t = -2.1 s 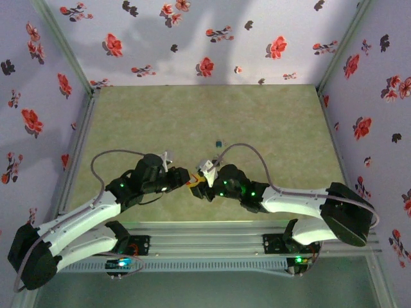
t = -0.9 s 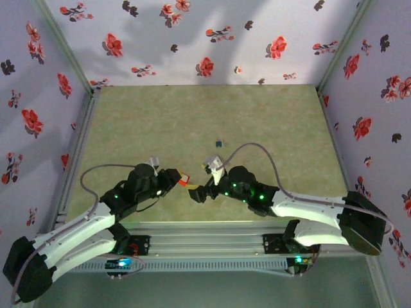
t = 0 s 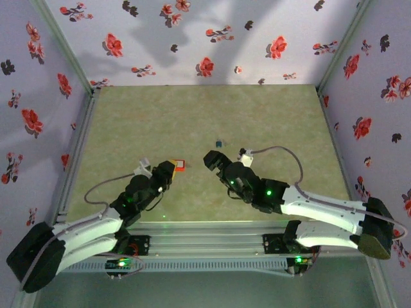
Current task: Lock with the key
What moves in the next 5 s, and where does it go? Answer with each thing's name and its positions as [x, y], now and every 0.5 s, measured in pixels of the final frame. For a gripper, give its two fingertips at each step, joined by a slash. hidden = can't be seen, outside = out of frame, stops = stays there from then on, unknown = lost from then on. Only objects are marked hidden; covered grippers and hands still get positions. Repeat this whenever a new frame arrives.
red padlock: [177, 166] [182, 161] [187, 160] stops
small metal key: [188, 166] [194, 160] [198, 159] hidden hidden hidden hidden hidden hidden hidden hidden
robot's left gripper: [175, 165]/[176, 162] [182, 161]/[182, 157] [187, 160]/[187, 157] [188, 161]/[188, 157] stops
robot's right gripper: [209, 155]/[223, 168] [206, 155]/[217, 170] [202, 156]/[209, 167] [200, 156]/[206, 165] [199, 157]/[202, 163] [199, 157]/[202, 161] [199, 157]/[201, 161] [201, 157]/[203, 161] [201, 157]/[202, 159] [199, 156]/[200, 156] [199, 157]/[199, 157]

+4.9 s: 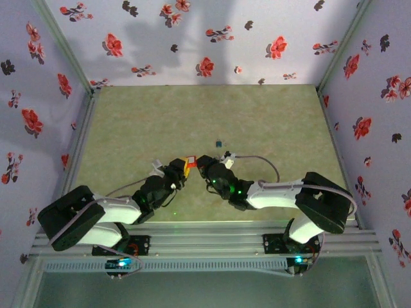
red padlock: [188, 162] [188, 162] [191, 164] [191, 164] [190, 164] [187, 164] [184, 164] [181, 167] [176, 174] [175, 177] [178, 178]
small metal key: hidden hidden hidden [202, 163] [205, 163] [209, 164] [213, 164] hidden [232, 164] [243, 166] [248, 166]
robot's left gripper: [189, 163]/[188, 159] [189, 163]/[188, 159] [190, 164]/[190, 160] [191, 164]/[190, 161] [190, 165]/[190, 161] [189, 166]/[189, 162] [183, 164]/[183, 161] [180, 166]/[180, 163] [174, 173]/[175, 170] [172, 178]/[174, 175] [175, 177]/[178, 174]
robot's right gripper: [199, 157]/[199, 157] [200, 157]/[200, 157] [202, 158]/[202, 159] [203, 159]/[203, 159] [204, 160]/[204, 160] [203, 161]/[203, 161] [216, 162]/[216, 162] [227, 156]/[227, 156] [238, 156]/[238, 156] [247, 159]/[247, 159] [251, 157]/[251, 157]

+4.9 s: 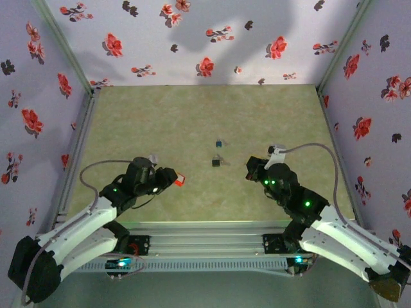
red padlock: [177, 178] [181, 177] [185, 175] [189, 169] [192, 167] [193, 166] [194, 165] [194, 164] [192, 165] [190, 165] [189, 166]
small metal key: [249, 166] [247, 167] [246, 171] [244, 174] [242, 178] [241, 179] [239, 180] [238, 181] [238, 182] stops
robot's left gripper: [174, 177]/[177, 174] [179, 175]/[182, 173] [184, 173]/[187, 171] [188, 168]/[192, 166] [191, 165]/[194, 163] [192, 165]/[196, 163] [192, 164]/[196, 162] [192, 163]/[196, 162] [189, 166]/[194, 164] [185, 165]/[193, 162] [175, 160]/[188, 154]
robot's right gripper: [251, 156]/[251, 156] [250, 159]/[250, 159] [248, 163]/[249, 163] [246, 166]/[246, 166] [243, 169]/[244, 169] [241, 170]/[242, 170] [240, 172]/[240, 172] [239, 172]/[239, 172] [238, 172]/[238, 172] [238, 174]/[238, 174] [235, 177]/[235, 177]

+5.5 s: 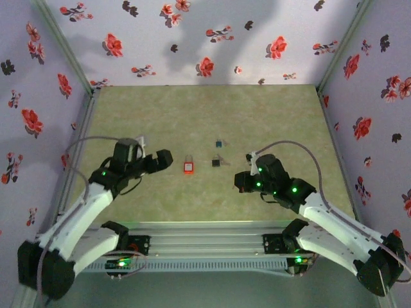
small metal key: [235, 186] [223, 181] [211, 176] [205, 174] [203, 175] [202, 174] [198, 171] stops
robot's left gripper: [151, 162]/[170, 156] [116, 163]/[140, 159] [109, 168]/[135, 164] stops
robot's right gripper: [235, 178]/[235, 178] [223, 174]/[224, 174] [210, 167]/[210, 167] [204, 166]/[204, 166] [202, 169]/[202, 169] [201, 169]/[201, 169] [197, 166]/[197, 165] stops

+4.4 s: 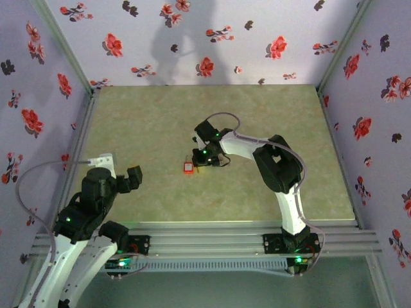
robot's left gripper: [110, 170]/[135, 166] [110, 170]/[135, 167] [110, 170]/[135, 167] [110, 170]/[136, 167] [111, 170]/[137, 167] [112, 171]/[137, 168] [113, 168]/[139, 164] [119, 158]/[144, 156] [121, 153]/[146, 150] [115, 153]/[140, 147] [107, 149]/[130, 142]
robot's right gripper: [196, 165]/[198, 165] [196, 165]/[199, 165] [196, 165]/[200, 165] [196, 157]/[205, 155] [203, 145]/[225, 137] [227, 148]/[251, 138] [247, 137]/[272, 133] [276, 131]/[301, 134] [278, 141]/[301, 145] [281, 138]/[303, 142] [277, 139]/[298, 143]

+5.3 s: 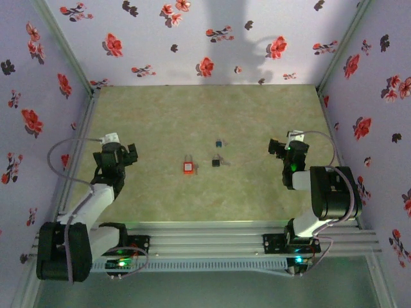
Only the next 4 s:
robot's left gripper: [104, 151]/[128, 145] [105, 148]/[128, 144] [107, 145]/[129, 141] [108, 146]/[131, 142] [109, 143]/[132, 140] stops

